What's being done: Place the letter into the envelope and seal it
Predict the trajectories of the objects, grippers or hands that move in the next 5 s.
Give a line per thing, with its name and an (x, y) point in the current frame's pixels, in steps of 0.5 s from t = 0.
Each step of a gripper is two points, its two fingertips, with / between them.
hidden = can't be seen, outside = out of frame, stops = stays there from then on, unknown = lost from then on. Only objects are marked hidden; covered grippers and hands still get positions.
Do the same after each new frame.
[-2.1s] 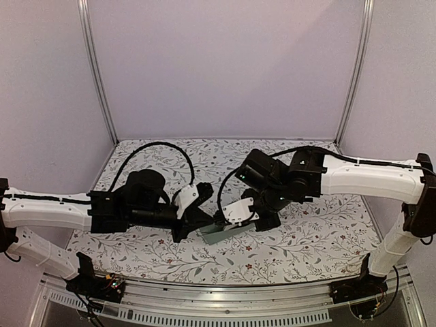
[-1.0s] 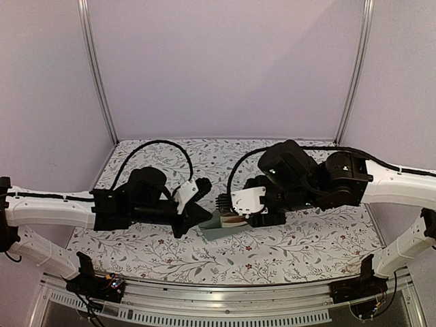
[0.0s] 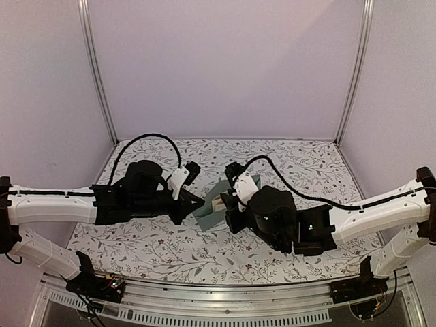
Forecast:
teal envelope: (228, 200) (228, 199) (227, 198) (224, 197) (224, 196) (225, 197) (226, 196) (227, 195) (229, 198) (229, 203) (223, 209)
robot's left gripper: (203, 202)/(203, 202) (204, 202)/(204, 202) (205, 203)/(205, 203) (205, 204)/(205, 204) (205, 205)/(205, 205) (204, 202)/(204, 202) (205, 203)/(205, 203) (206, 203)/(206, 203) (206, 204)/(206, 204) (207, 201)/(207, 201) (201, 211)/(201, 211)
robot's right gripper: (222, 194)/(227, 191) (219, 191)/(221, 190) (217, 194)/(218, 194) (216, 200)/(216, 200) (214, 201)/(216, 201) (214, 181)/(228, 174) (225, 191)/(228, 190) (227, 194)/(229, 193) (220, 191)/(235, 183) (248, 182)/(277, 175) (261, 192)/(289, 187)

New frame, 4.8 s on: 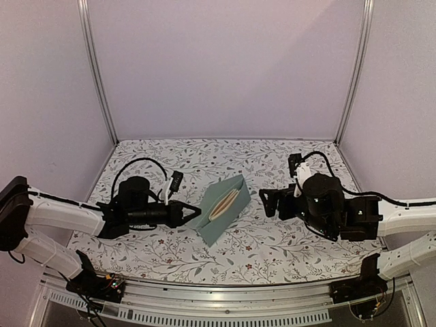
teal envelope: (223, 208) (221, 213) (218, 219) stops
folded cream letter: (224, 204) (221, 207) (216, 211) stops
green and white glue stick: hidden hidden hidden hidden hidden hidden hidden hidden (230, 226) (227, 235) (223, 246)
white glue cap: hidden hidden hidden hidden hidden hidden hidden hidden (221, 221) (217, 231) (213, 243)
robot's left gripper: (200, 211)/(200, 211) (197, 212)/(200, 211) (170, 203)/(190, 202) (156, 182)/(176, 184) (164, 179)/(183, 188) (163, 175)/(181, 185) (163, 174)/(180, 184) (175, 181)/(186, 193) (192, 213)/(200, 237) (207, 233)/(211, 255) (212, 238)/(214, 253)
robot's right gripper: (260, 191)/(288, 186) (256, 199)/(284, 193) (259, 199)/(286, 194) (270, 199)/(294, 196) (275, 203)/(294, 201) (272, 209)/(286, 206) (276, 209)/(283, 208) (269, 210)/(273, 209) (239, 231)/(242, 228) (228, 252)/(230, 248) (226, 259)/(228, 255)

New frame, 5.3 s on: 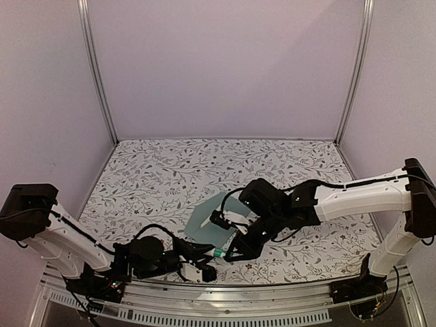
green and white glue stick: (221, 253) (216, 235) (213, 220) (213, 218) (214, 217) (214, 216) (214, 216) (215, 217) (216, 217) (218, 218) (219, 219)
white glue cap: (210, 252) (205, 237) (201, 223) (200, 222) (199, 221) (199, 221) (199, 221) (199, 221) (201, 222) stops
robot's left gripper: (213, 248)/(213, 254) (213, 235)/(215, 242) (203, 215)/(206, 223) (204, 215)/(206, 223) (203, 216)/(206, 223) (203, 216)/(206, 223) (204, 216)/(206, 223) (203, 216)/(206, 223) (204, 217)/(206, 224) (202, 213)/(209, 231) (206, 217)/(210, 231)
robot's right gripper: (226, 260)/(228, 256) (221, 243)/(233, 226) (216, 214)/(230, 200) (206, 216)/(212, 210) (203, 217)/(209, 211) (202, 219)/(208, 213) (202, 220)/(208, 215) (204, 219)/(209, 215) (206, 218)/(209, 216) (208, 220)/(211, 218) (209, 219)/(212, 217)

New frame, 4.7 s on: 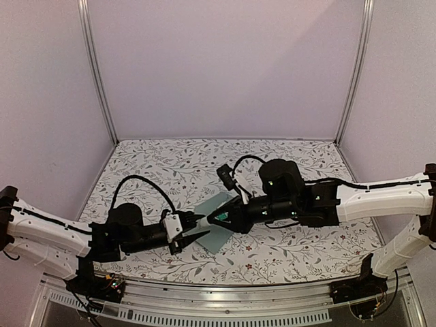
green and white glue stick: (219, 218) (219, 219) (220, 220) (220, 220) (220, 220) (224, 219) (242, 203) (246, 211) (240, 216) (240, 219) (246, 213)
white glue cap: (203, 222) (204, 223) (206, 223) (206, 223) (207, 224) (210, 224) (213, 224) (190, 209) (172, 209) hidden hidden
robot's left gripper: (204, 216)/(209, 231) (207, 218)/(211, 231) (211, 221)/(213, 228) (210, 218)/(215, 231) (211, 221)/(214, 228) (214, 220)/(217, 227) (213, 221)/(215, 228) (188, 205)/(192, 210) (172, 209)/(176, 211) (169, 221)/(175, 223) (162, 213)/(178, 219)
robot's right gripper: (209, 219)/(212, 216) (209, 220)/(212, 218) (210, 222)/(213, 220) (211, 223)/(215, 221) (211, 223)/(215, 220) (216, 220)/(220, 217) (235, 202)/(238, 200) (238, 209)/(242, 206) (233, 214)/(236, 212) stops

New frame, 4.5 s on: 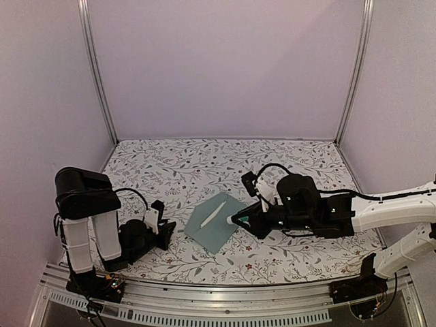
green and white glue stick: (240, 219) (246, 213) (252, 206) (257, 201) (257, 200) (245, 199) (230, 207) (221, 215) (220, 217) (224, 216) (228, 215)
robot's left gripper: (169, 220)/(175, 223) (162, 212)/(178, 219) (159, 190)/(183, 199) (199, 201)/(199, 201) (207, 222)/(207, 222) (207, 228)/(207, 228) (204, 226)/(204, 226) (202, 225)/(202, 225) stops
robot's right gripper: (234, 217)/(237, 215) (234, 216)/(238, 213) (243, 209)/(247, 207) (252, 199)/(256, 196) (255, 199)/(259, 196) (241, 199)/(245, 197) (221, 206)/(225, 204) (215, 218)/(219, 215) (215, 219)/(219, 217) (219, 217)/(223, 215) (224, 217)/(228, 215)

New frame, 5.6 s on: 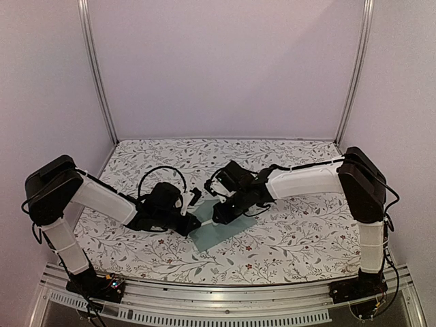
robot's right gripper: (215, 220)/(218, 218) (210, 224)/(214, 222) (218, 221)/(222, 218) (225, 216)/(229, 214) (220, 220)/(224, 217) (210, 224)/(214, 221) (218, 223)/(221, 220) (226, 216)/(229, 214) (217, 222)/(221, 219) (209, 224)/(213, 222) (215, 225)/(219, 222)

